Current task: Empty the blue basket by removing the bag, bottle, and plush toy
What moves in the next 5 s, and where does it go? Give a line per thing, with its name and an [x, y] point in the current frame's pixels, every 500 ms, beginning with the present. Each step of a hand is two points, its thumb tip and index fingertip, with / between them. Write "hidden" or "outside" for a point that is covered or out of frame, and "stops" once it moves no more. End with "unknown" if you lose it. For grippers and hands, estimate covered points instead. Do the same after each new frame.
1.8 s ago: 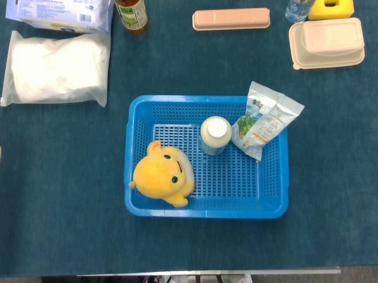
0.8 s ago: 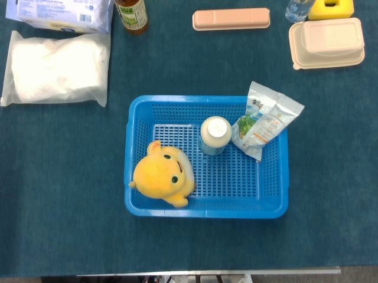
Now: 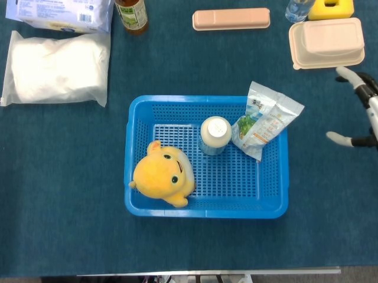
white and green snack bag: [266, 120] [266, 120] [266, 120] [266, 120] [266, 120] [266, 120] [265, 120] [265, 119] [265, 118] [266, 111] [281, 99]
right robot hand: [327, 134]/[337, 70] [307, 131]/[314, 66] [297, 127]/[303, 63] [292, 129]/[293, 72] [288, 127]/[286, 85] [286, 117]/[282, 91] [283, 110]/[279, 94] [288, 105]/[283, 96] [293, 100]/[287, 96] [295, 94]/[290, 91] [318, 84]/[311, 80]

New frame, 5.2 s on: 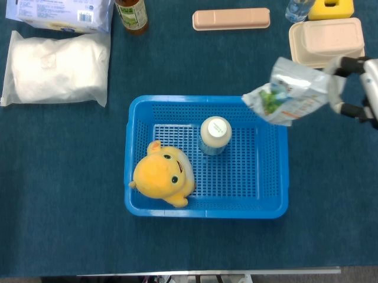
white and green snack bag: [291, 93] [350, 128] [349, 127] [346, 124] stops
right robot hand: [333, 80]/[325, 74] outside outside [344, 148]/[333, 81] [289, 143]/[256, 95] [263, 143]/[221, 103] [243, 140]/[198, 104] [233, 147]/[186, 115] [225, 149]/[176, 122] [226, 150]/[185, 130] [226, 150]/[194, 134]

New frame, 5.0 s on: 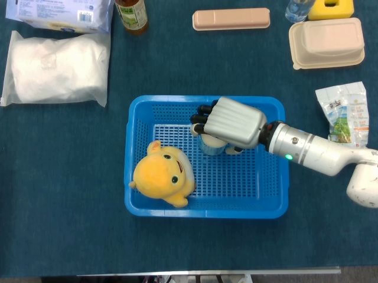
white bottle with blue label: [214, 136] [217, 135] [217, 131] [237, 126] [298, 130] [342, 157] [355, 193] [361, 221] [361, 226] stops
left robot hand: outside outside outside [1, 154]/[0, 125] [11, 150]/[13, 121] [17, 148]/[18, 120] [18, 147]/[19, 120] [17, 149]/[19, 122] [42, 151]/[46, 117] [86, 183]/[99, 127] [114, 198]/[137, 140]
right robot hand: [226, 150]/[194, 134] [224, 149]/[201, 134] [225, 146]/[201, 129] [246, 143]/[223, 122] [306, 151]/[287, 125] [346, 175]/[333, 145] [359, 181]/[337, 142] [359, 178]/[338, 137] [368, 152]/[354, 105] outside outside

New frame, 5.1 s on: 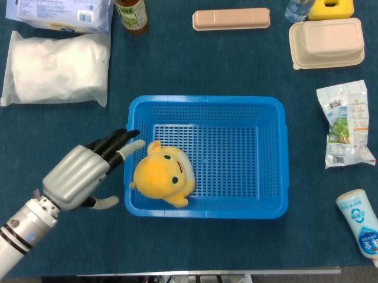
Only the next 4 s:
yellow plush toy: [164, 174] [164, 174] [165, 174] [165, 175] [161, 169] [152, 149] [110, 112] [46, 118] [54, 99]
left robot hand: [118, 200]/[144, 143] [139, 202]/[174, 153] [148, 199]/[185, 154] [151, 198]/[182, 163] [146, 193]/[173, 164] [138, 177]/[163, 145] [103, 149]/[124, 111] [49, 149]/[58, 108] [42, 135]/[38, 83]

